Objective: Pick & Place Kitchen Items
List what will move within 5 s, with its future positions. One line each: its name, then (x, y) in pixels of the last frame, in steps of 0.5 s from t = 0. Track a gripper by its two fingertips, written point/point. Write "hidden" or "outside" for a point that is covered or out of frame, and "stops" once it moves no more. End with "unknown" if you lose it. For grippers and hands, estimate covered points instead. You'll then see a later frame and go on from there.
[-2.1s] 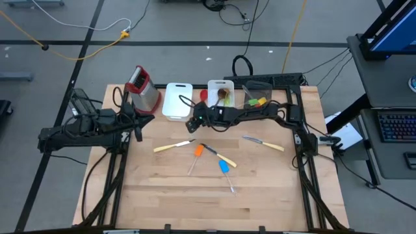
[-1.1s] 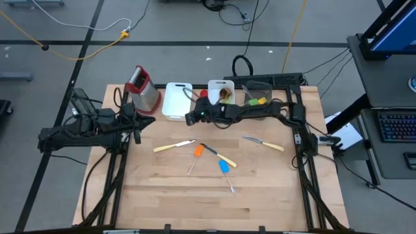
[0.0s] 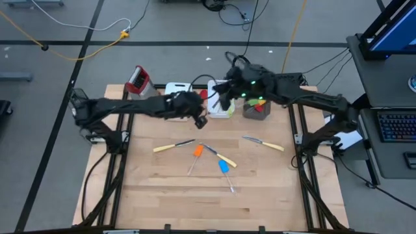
robot's left gripper: (203, 107)/(204, 108) (205, 106)/(206, 106) (204, 102)/(205, 102) (205, 100)/(206, 101) (205, 101)/(206, 101) (201, 100)/(208, 101) (200, 99)/(209, 101) (196, 99)/(205, 100) (196, 101)/(206, 103) (197, 107)/(206, 107) (201, 107)/(203, 107)
robot's right gripper: (215, 87)/(215, 87) (240, 79)/(240, 79) (241, 81)/(241, 81) (241, 83)/(241, 83) (244, 88)/(244, 88) (262, 92)/(262, 92) stops

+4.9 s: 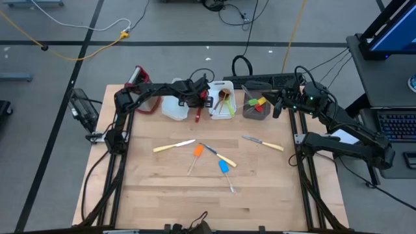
red spoon: (201, 105) (202, 104) (202, 96) (209, 97) (216, 99) (221, 101) (218, 100) stops
robot's left gripper: (200, 107)/(203, 107) (202, 107)/(203, 107) (203, 97)/(204, 97) (219, 94)/(219, 94) (223, 99)/(223, 98) (221, 102)/(223, 100) (222, 95)/(227, 90) (190, 92)/(198, 93) (163, 97)/(170, 103) (164, 107)/(167, 115) (164, 110)/(165, 119)

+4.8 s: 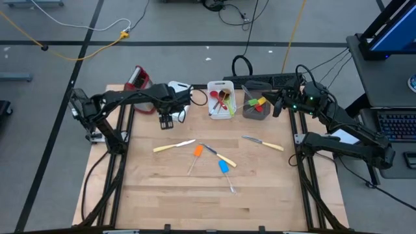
robot's left gripper: (163, 110)/(164, 118) (170, 109)/(170, 118) (177, 113)/(177, 122) (184, 114)/(184, 122) (182, 117)/(183, 125) (189, 118)/(191, 126) (192, 112)/(194, 120) (191, 106)/(194, 114) (192, 104)/(196, 113) (182, 136)/(185, 145) (168, 142)/(170, 151)

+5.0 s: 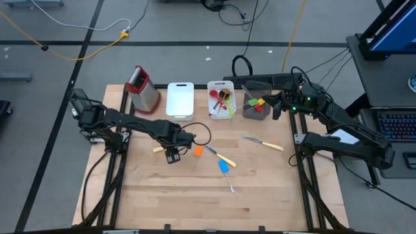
knife with cream handle: (174, 146) (174, 146) (174, 145) (174, 145) (174, 145) (186, 141) (212, 122) (210, 108) (195, 96) (184, 90) (179, 93)
robot's left gripper: (168, 142)/(170, 151) (161, 145)/(163, 153) (162, 147)/(164, 155) (164, 147)/(165, 152) (166, 149)/(167, 150) (177, 148)/(177, 150) (208, 135)/(209, 136) (213, 120)/(214, 121) (202, 97)/(203, 97) (181, 103)/(183, 103) (178, 105)/(180, 105)
robot's right gripper: (263, 97)/(263, 97) (263, 97)/(263, 97) (263, 97)/(263, 97) (263, 97)/(263, 97) (263, 97)/(263, 97) (263, 97)/(263, 97) (255, 107)/(255, 107) (243, 107)/(243, 107) (239, 113)/(239, 113) stops

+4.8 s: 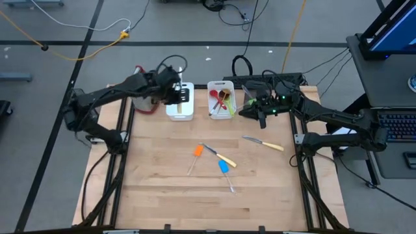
knife with cream handle: (179, 91) (178, 95) (177, 98) (180, 95) (181, 96) stops
robot's left gripper: (179, 101)/(181, 101) (173, 109)/(176, 109) (173, 114)/(176, 113) (178, 107)/(181, 107) (173, 108)/(180, 107) (176, 103)/(183, 102) (181, 101)/(188, 102) (197, 118)/(202, 121) (200, 130)/(205, 136) (206, 138)/(210, 146) (204, 142)/(209, 148)
robot's right gripper: (239, 113)/(239, 113) (239, 114)/(239, 114) (240, 117)/(240, 117) (240, 118)/(240, 118) (240, 118)/(240, 118) (240, 118)/(240, 118) (241, 120)/(241, 120) (242, 121)/(242, 121) (242, 122)/(242, 122) (261, 133)/(261, 133) (265, 131)/(266, 129)

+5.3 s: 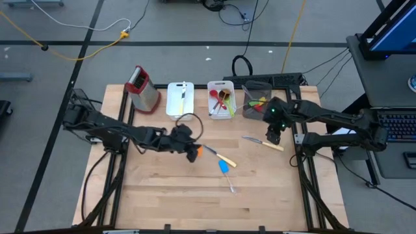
knife with cream handle: (264, 143) (264, 143) (264, 143) (264, 143) (264, 143) (265, 144) (269, 145) (270, 152) (262, 157) (232, 147) (212, 131)
robot's left gripper: (198, 141)/(202, 146) (186, 134)/(190, 138) (182, 135)/(186, 138) (182, 135)/(186, 138) (182, 135)/(186, 138) (182, 136)/(186, 140) (182, 137)/(186, 141) (181, 137)/(185, 141) (174, 140)/(179, 144) (176, 137)/(179, 142) (187, 129)/(187, 135)
robot's right gripper: (266, 135)/(268, 130) (267, 136)/(271, 128) (267, 142)/(270, 134) (268, 146)/(270, 138) (272, 149)/(274, 141) (277, 148)/(277, 146) (276, 147)/(277, 146) (277, 152)/(277, 151) (269, 163)/(269, 162) (230, 144)/(229, 144) (211, 126)/(211, 126)

